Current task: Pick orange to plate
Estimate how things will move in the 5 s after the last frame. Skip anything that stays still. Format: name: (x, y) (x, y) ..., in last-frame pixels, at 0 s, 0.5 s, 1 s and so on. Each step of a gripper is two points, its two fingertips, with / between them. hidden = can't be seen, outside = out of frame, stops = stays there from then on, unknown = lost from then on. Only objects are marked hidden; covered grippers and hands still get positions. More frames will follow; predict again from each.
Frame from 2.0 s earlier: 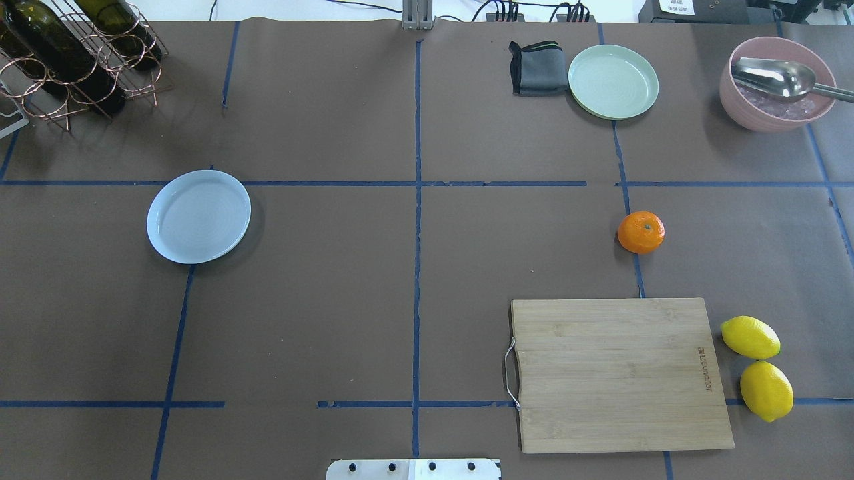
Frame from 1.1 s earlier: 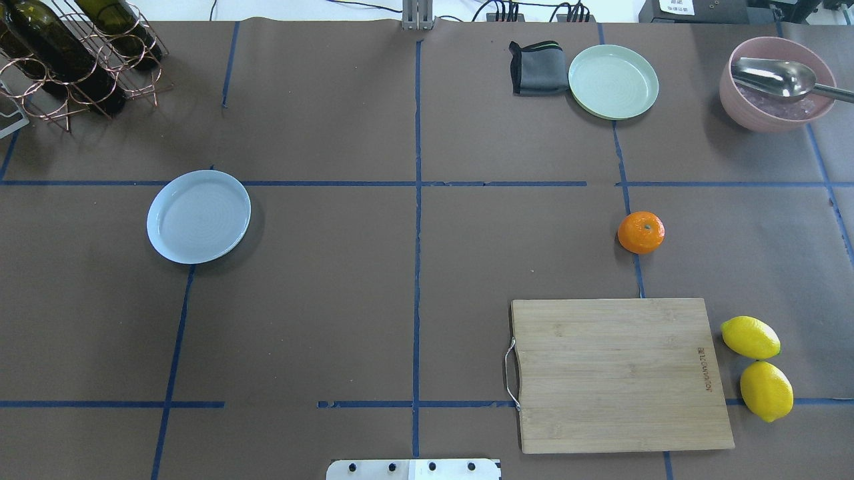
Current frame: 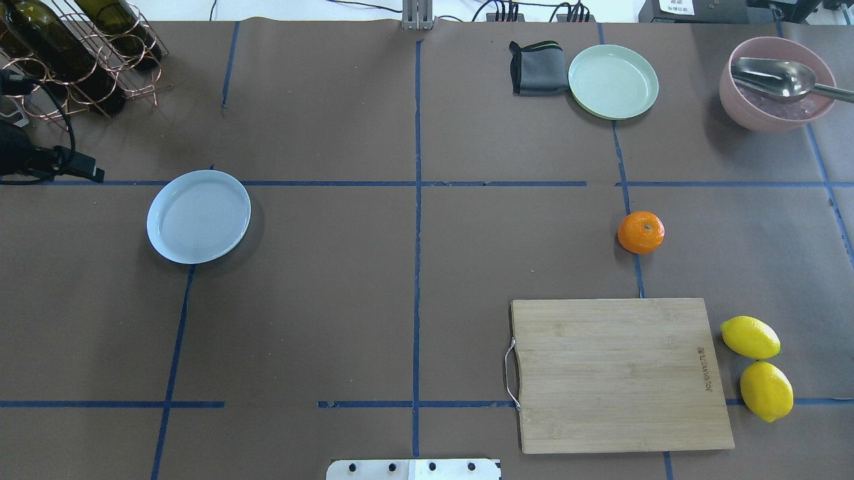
pale blue plate: (199, 216) (199, 216) (199, 216) (199, 216) (196, 217) (201, 220) (254, 212) (313, 203) (372, 194) (390, 205) (403, 219)
robot's left gripper: (53, 173)/(98, 175) (105, 196)/(152, 196) (122, 210)/(168, 209) (131, 216)/(175, 216) (152, 218)/(168, 218) (160, 218)/(162, 218) (156, 199)/(159, 199) (216, 153)/(218, 153) (319, 199)/(321, 198) (377, 239)/(379, 239) (362, 240)/(368, 237)
robot's right gripper: outside outside outside outside outside outside outside (829, 150)/outside (758, 161)/(809, 166) (709, 172)/(759, 178) (700, 176)/(750, 182)

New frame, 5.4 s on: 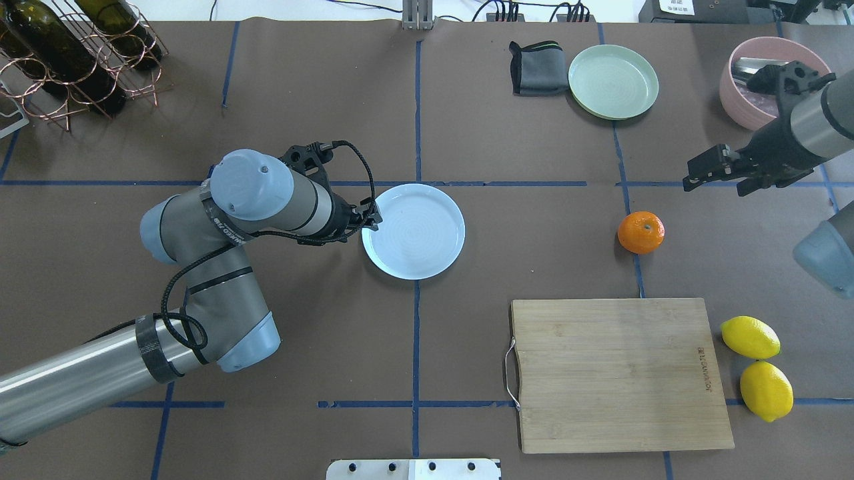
orange: (640, 232) (640, 232) (640, 232) (640, 232) (640, 232) (620, 210) (571, 197) (511, 204) (453, 215) (423, 222) (415, 224)
robot's left gripper: (340, 228)/(373, 215) (300, 203)/(345, 188) (285, 197)/(331, 184) (280, 199)/(325, 186) (278, 198)/(323, 185) (271, 192)/(317, 179) (214, 173)/(262, 168) (125, 156)/(178, 166) (67, 166)/(120, 182) outside/(47, 155) outside/(18, 150)
robot's right gripper: (678, 195)/(729, 197) (633, 218)/(681, 217) (623, 224)/(671, 222) (621, 234)/(668, 231) (620, 239)/(665, 236) (606, 222)/(642, 219) (553, 200)/(592, 198) (482, 206)/(522, 206) (433, 218)/(473, 217) (402, 228)/(440, 225) (393, 227)/(438, 224)

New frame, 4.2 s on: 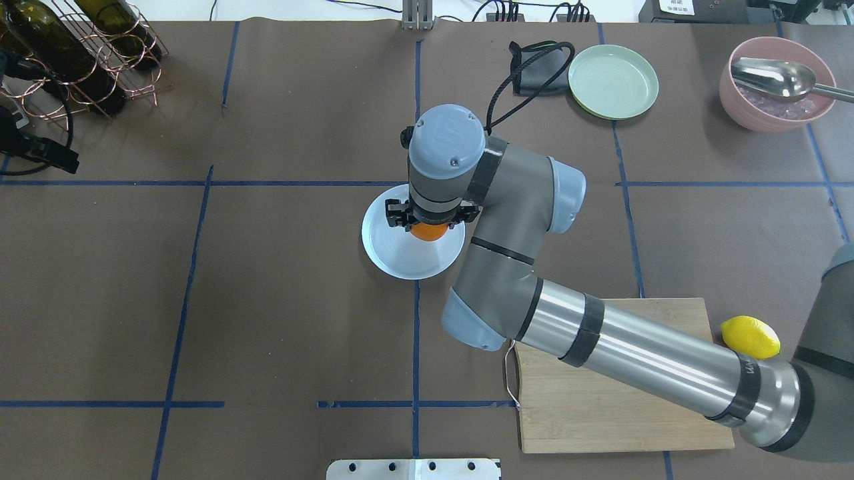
robot's left gripper: (28, 154)/(83, 171) outside/(29, 151) outside/(11, 150) outside outside outside stops
robot's right gripper: (416, 225)/(455, 223) (399, 228)/(437, 226) (390, 221)/(439, 218) (458, 198)/(511, 195) (575, 162)/(631, 156) (711, 129)/(764, 120) (836, 147)/outside outside outside outside outside

